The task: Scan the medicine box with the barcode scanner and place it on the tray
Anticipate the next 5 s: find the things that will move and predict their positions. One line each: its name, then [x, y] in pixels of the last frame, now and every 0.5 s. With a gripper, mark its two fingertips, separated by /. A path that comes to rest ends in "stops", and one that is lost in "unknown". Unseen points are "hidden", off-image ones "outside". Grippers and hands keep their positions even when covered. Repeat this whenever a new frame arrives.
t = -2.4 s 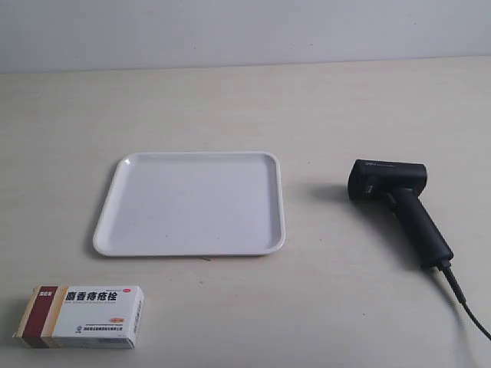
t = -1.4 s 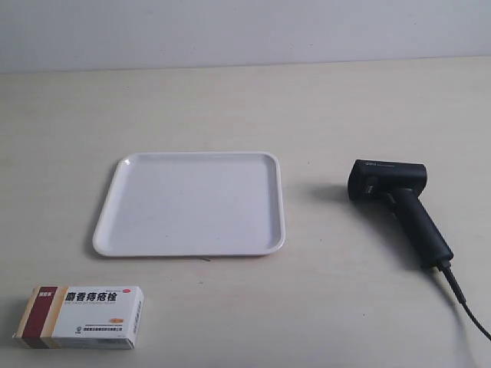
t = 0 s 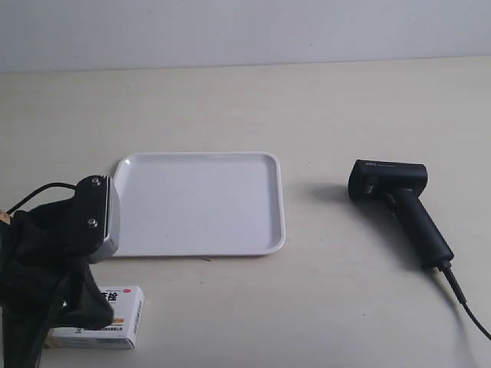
white and red medicine box: [80, 317] [80, 317] [88, 291] [109, 229] [130, 166] [150, 167] [135, 146] [140, 160] [155, 181] [165, 193] [171, 194]
black barcode scanner: [403, 205] [403, 205] [403, 205] [403, 205] [403, 205] [403, 205] [403, 205] [412, 184] [403, 180] [395, 186] [396, 177]
robot's left gripper: [105, 321]/[105, 324] [54, 272]/[32, 366] [80, 283]/outside [79, 294]/[64, 346] [114, 158]/[121, 203] [133, 168]/[155, 198] [117, 148]/[142, 175] [118, 151]/[143, 177] [154, 175]/[158, 214] [159, 183]/[152, 225] [163, 180]/[157, 222]
robot's right gripper: outside outside outside outside outside [435, 186]/[474, 194] [382, 195]/[440, 197] [395, 197]/[428, 196] [372, 185]/[404, 176] stops

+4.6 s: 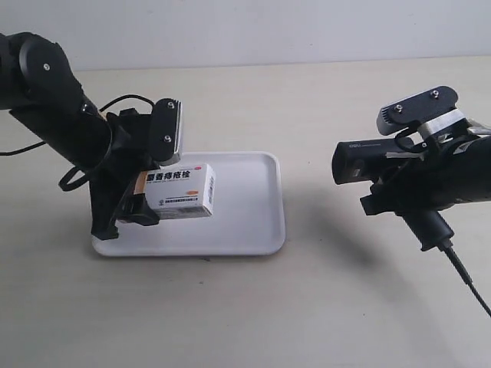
white and red medicine box: [166, 193] [173, 194] [180, 194] [187, 193] [194, 193] stops
black barcode scanner: [394, 187] [396, 175] [393, 176] [388, 179] [383, 183] stops
robot's left gripper: [160, 183]/[154, 224] [166, 175]/[161, 216] [185, 179]/[188, 214] [186, 178]/[189, 213] [181, 177]/[183, 232] [142, 122]/[146, 129] [96, 128]/[98, 130] outside outside outside outside
robot's right gripper: [371, 190]/[403, 180] [374, 179]/[406, 171] [363, 187]/[394, 183] [359, 186]/[399, 181] [354, 154]/[407, 147] [450, 33]/[458, 32] outside stops

